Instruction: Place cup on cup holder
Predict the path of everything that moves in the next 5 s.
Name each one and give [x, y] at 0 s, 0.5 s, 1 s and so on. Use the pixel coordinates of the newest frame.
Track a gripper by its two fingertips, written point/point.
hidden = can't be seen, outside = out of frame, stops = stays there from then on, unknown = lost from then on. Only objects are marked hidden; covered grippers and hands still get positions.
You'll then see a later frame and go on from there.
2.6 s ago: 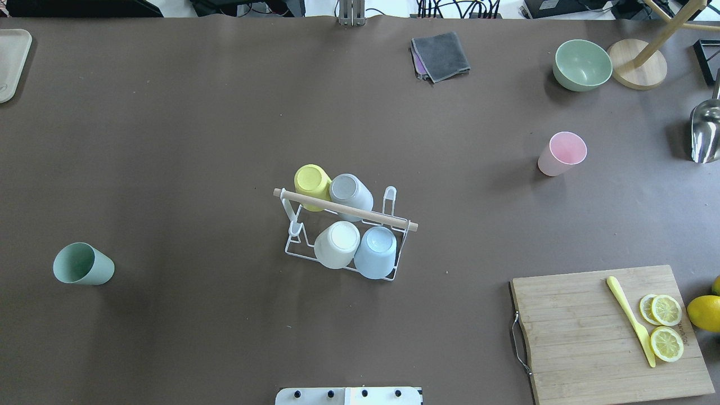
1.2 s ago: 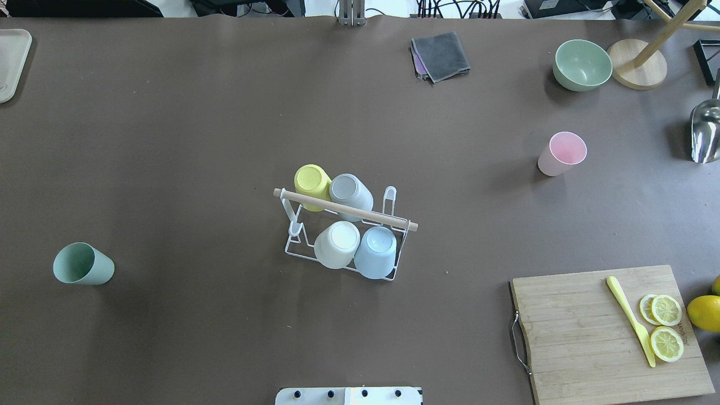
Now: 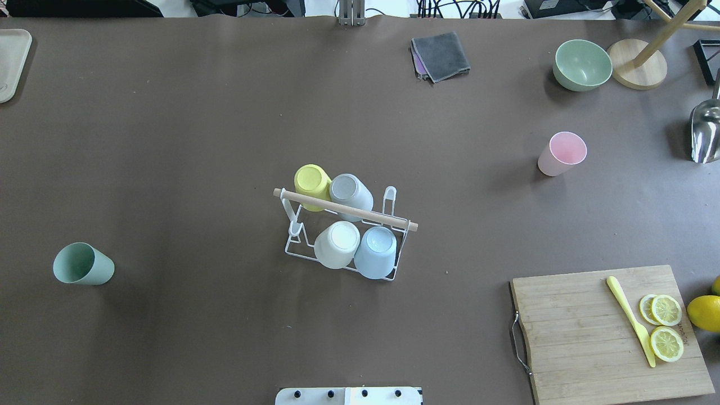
robot's left gripper: outside outside outside outside outside outside/[43, 174] [21, 171]/[58, 193] [47, 168]/[83, 191] [66, 173]/[101, 195] [81, 189]/[113, 212] [79, 207]/[110, 230]
robot's right gripper: outside outside outside [685, 118]/outside [629, 93]/[672, 87] [582, 90]/[622, 84] [548, 81]/[586, 75] [536, 90]/[572, 82] [526, 111]/[562, 103] [531, 124]/[565, 114] [534, 137]/[567, 125]

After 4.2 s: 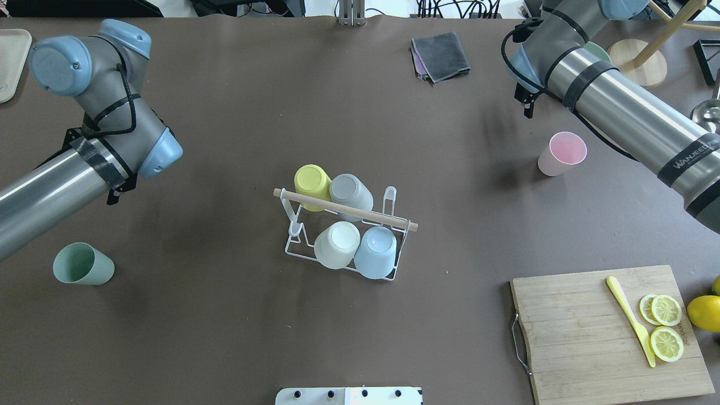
robot's left gripper: [75, 180]/[109, 202] [78, 197]/[110, 220] [80, 214]/[111, 237] [78, 225]/[109, 249] [80, 232]/[110, 255] [74, 237]/[104, 262] [72, 245]/[102, 271] [63, 244]/[91, 271] [63, 246]/[91, 274] [65, 250]/[92, 278] [63, 253]/[90, 280]
robot's right gripper: [529, 118]/[564, 108] [533, 131]/[567, 121] [534, 140]/[567, 128] [536, 147]/[569, 135] [531, 152]/[562, 139] [529, 151]/[561, 138] [532, 153]/[564, 138] [535, 158]/[567, 143] stops

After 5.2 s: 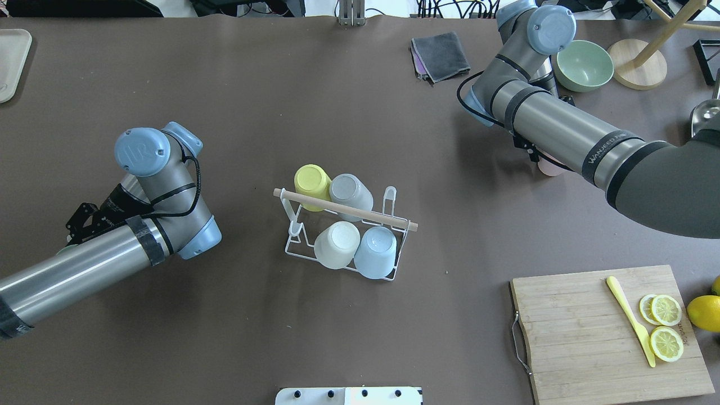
mint green cup: hidden hidden hidden hidden [144, 184] [173, 162] [209, 145] [249, 164] [255, 181] [265, 215] [273, 222]
pink cup: [561, 154] [561, 154] [561, 154] [561, 154] [561, 151] [561, 145] [560, 136] [556, 115] [551, 95] [552, 82] [553, 77]
robot's left gripper: [63, 254]/[88, 280] [63, 257]/[84, 278] [56, 233]/[77, 254] [83, 206]/[108, 227] [130, 177]/[157, 197] [159, 165]/[185, 182] [199, 145]/[224, 166] [239, 161]/[269, 184] [243, 177]/[275, 200] [250, 213]/[284, 232] [263, 219]/[296, 236]
robot's right gripper: [537, 163]/[568, 146] [538, 164]/[569, 147] [538, 167]/[569, 150] [539, 168]/[570, 151] [546, 168]/[567, 156] [547, 164]/[567, 152] [542, 152]/[563, 140] [532, 136]/[553, 124] [526, 111]/[547, 97] [532, 97]/[553, 83] [535, 85]/[557, 72]

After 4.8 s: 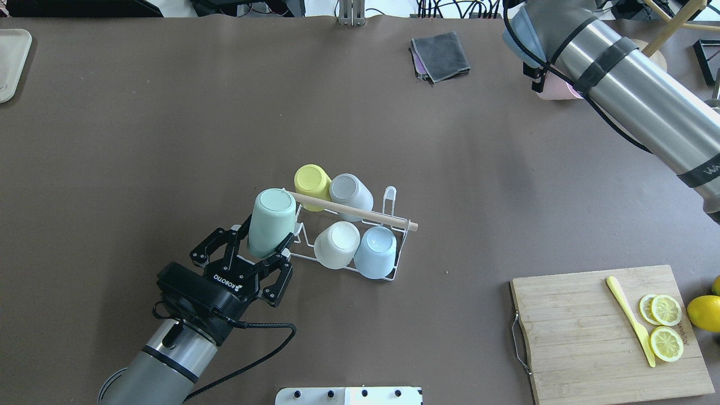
mint green cup: [272, 223] [274, 221] [279, 220] [285, 221] [294, 223] [296, 226] stops
pink cup: [559, 79] [546, 75] [496, 74] [455, 71] [443, 66] [422, 80] [402, 95] [389, 116] [387, 141] [383, 152] [380, 162]
robot's left gripper: [258, 218]/[291, 236] [260, 216]/[294, 232] [258, 215]/[293, 229] [271, 217]/[305, 231] [279, 219]/[313, 233] [278, 219]/[313, 233] [269, 219]/[317, 239] [274, 207]/[324, 230] [262, 142]/[306, 172] [214, 106]/[253, 135] [80, 89]/[125, 104]
robot's right gripper: [537, 92]/[558, 78] [520, 80]/[543, 68] [470, 73]/[493, 63] [421, 63]/[443, 54] [421, 54]/[440, 41] [416, 53]/[436, 38] [378, 79]/[398, 61] [364, 107]/[382, 87] [370, 138]/[384, 117] [367, 142]/[381, 120] [365, 161]/[376, 138]

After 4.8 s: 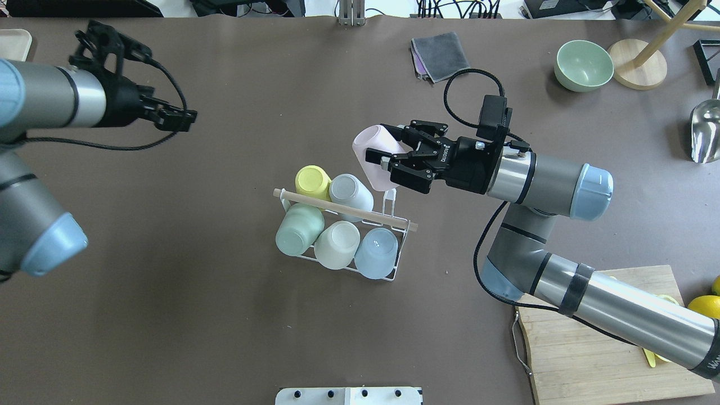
pink cup: [380, 158] [380, 167] [380, 175] [382, 173] [382, 174] [382, 177] [379, 183] [381, 186] [384, 188] stops
robot's left gripper: [151, 92]/[192, 115] outside/[42, 103] outside outside outside outside stops
robot's right gripper: [364, 151]/[376, 129] [366, 171]/[374, 147] [367, 172]/[375, 148] [367, 169]/[376, 147] [369, 170]/[377, 148] [369, 173]/[376, 150] [366, 180]/[373, 157] [367, 184]/[374, 161] [370, 186]/[377, 163] [374, 188]/[381, 165] [375, 190]/[381, 167]

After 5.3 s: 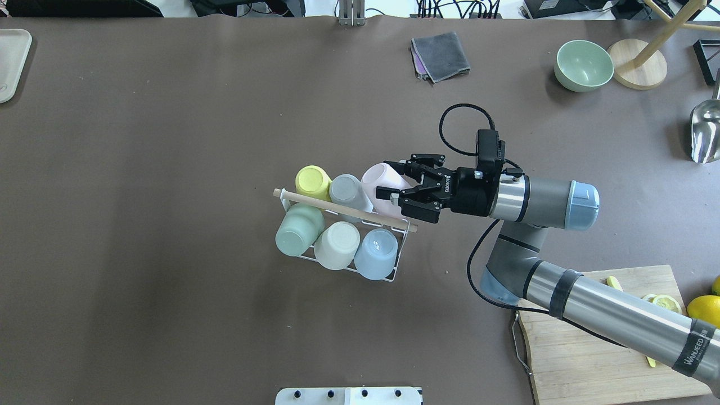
robot's right gripper: [374, 189]/[380, 166] [372, 189]/[379, 166] [372, 191]/[380, 165] [375, 192]/[385, 160] [394, 149]/[406, 118] [422, 79]/[443, 60] [438, 51]/[467, 44] [468, 34]/[502, 35] [488, 54]/[526, 57] [538, 107]/[576, 109] [583, 118]/[625, 118]

